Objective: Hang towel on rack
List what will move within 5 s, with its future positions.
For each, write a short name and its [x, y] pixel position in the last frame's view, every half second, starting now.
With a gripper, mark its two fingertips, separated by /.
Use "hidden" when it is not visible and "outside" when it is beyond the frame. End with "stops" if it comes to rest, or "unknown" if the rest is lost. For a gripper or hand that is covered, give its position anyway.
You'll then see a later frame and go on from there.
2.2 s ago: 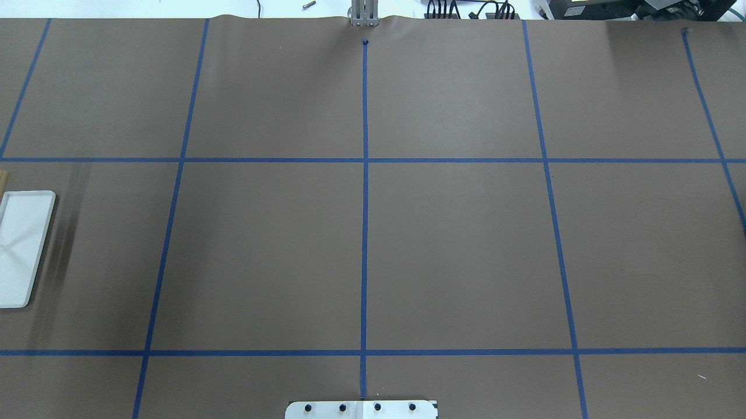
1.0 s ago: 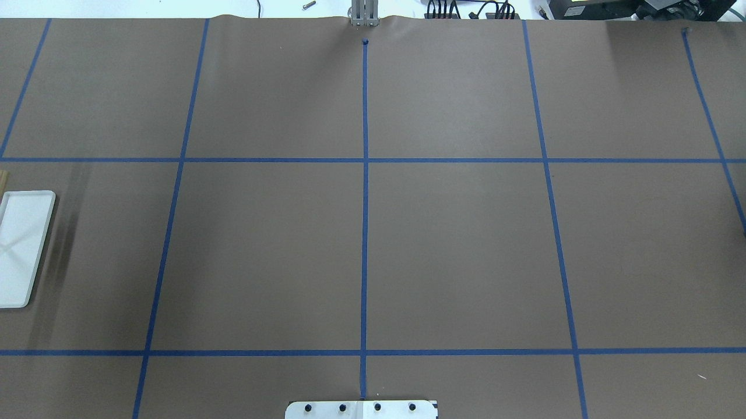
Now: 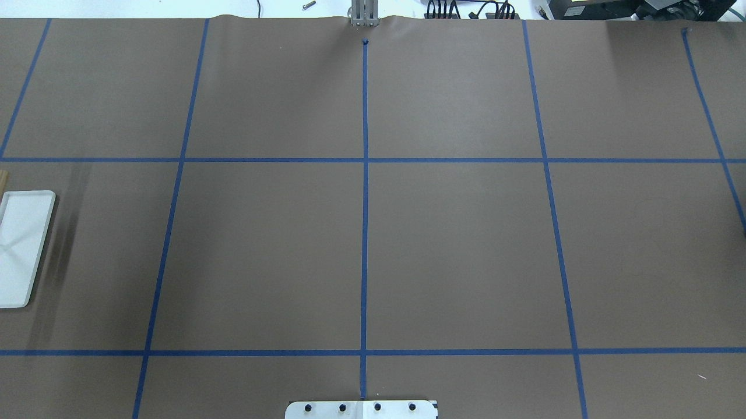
blue and grey towel: hidden hidden hidden hidden [718, 101] [657, 93] [544, 141] [459, 177] [420, 196] [394, 211] [395, 208]
robot's left gripper: outside outside outside outside outside outside/[29, 49] [98, 80]/[146, 51] [207, 119]/[254, 86] [293, 168]/[341, 134] [330, 167]/[373, 133] [344, 164]/[373, 140]
robot's right gripper: outside outside outside outside outside [694, 68]/[696, 68] [557, 129]/[559, 128] [474, 156]/[477, 155] [413, 190]/[414, 189] [404, 194]/[406, 192] [406, 191]/[408, 189]

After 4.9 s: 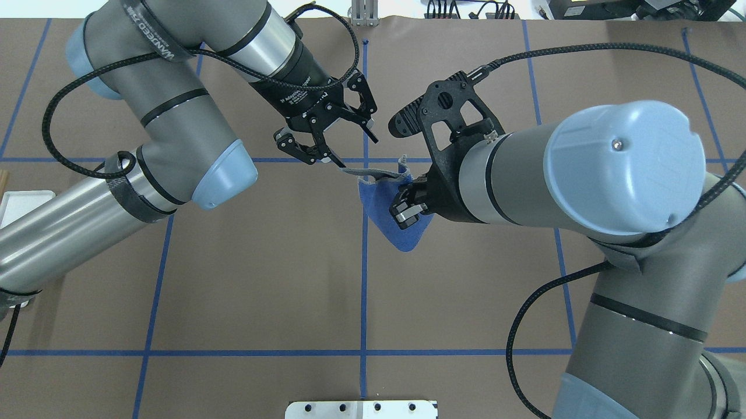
blue and grey towel: [394, 210] [398, 204] [398, 196] [397, 192] [406, 189] [408, 187] [408, 179] [404, 175] [400, 178] [394, 190] [389, 192]
robot's left gripper: [341, 164]/[374, 138] [343, 167]/[372, 143] [349, 174]/[378, 150] [352, 177]/[381, 153] [346, 170]/[375, 145] [346, 167]/[376, 141] [350, 174]/[380, 148] [359, 177]/[389, 151] [356, 174]/[386, 148] [355, 167]/[383, 142] [362, 163]/[384, 144]
robot's right gripper: [405, 192]/[407, 190] [408, 187]/[410, 185] [411, 178]/[413, 176] [409, 175]/[411, 173] [416, 170]/[418, 169] [416, 168]/[419, 167] [416, 159]/[419, 158] [407, 153]/[409, 152] [407, 156]/[409, 155] [399, 169]/[402, 168] [394, 171]/[396, 170]

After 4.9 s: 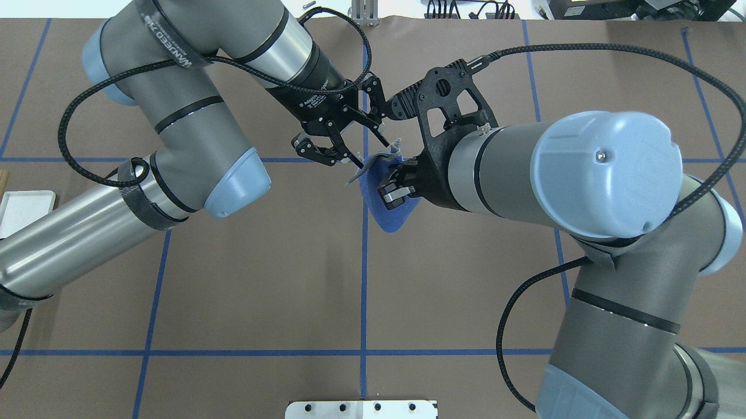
blue and grey towel: [389, 192] [389, 191] [391, 191] [394, 190] [393, 186] [375, 166] [325, 128] [229, 92] [119, 80] [24, 114] [6, 145]
robot's left gripper: [360, 164]/[384, 143] [369, 161]/[387, 145] [369, 164]/[392, 143] [380, 155]/[381, 154] [378, 151]/[378, 151] [367, 134]/[368, 134] [303, 97]/[304, 96] [199, 53]/[199, 52] [63, 32]/[63, 32] outside outside
robot's right gripper: [395, 172]/[397, 170] [392, 171]/[394, 170] [390, 171]/[392, 170] [389, 171]/[392, 169] [389, 171]/[392, 170] [377, 179]/[412, 164] [423, 176]/[477, 155] [499, 135]/[555, 121] [568, 86]/[622, 79] [651, 63]/[703, 52] [672, 58]/[722, 48]

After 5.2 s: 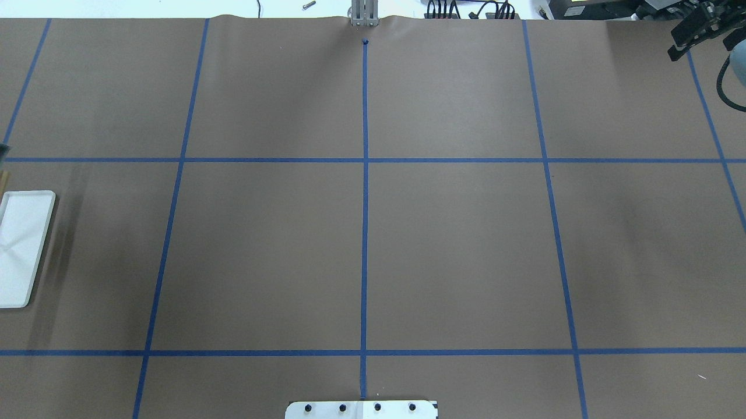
blue and grey towel: [2, 151] hidden [14, 196] [15, 201] [5, 215] hidden [7, 223] [20, 241] stops
robot's right gripper: [674, 57]/[724, 47] [680, 52]/[731, 43] [681, 51]/[733, 42] [681, 50]/[733, 40] [677, 51]/[729, 42] [675, 51]/[727, 42] [675, 51]/[727, 42] [677, 57]/[729, 49] [692, 75]/[745, 68] outside outside

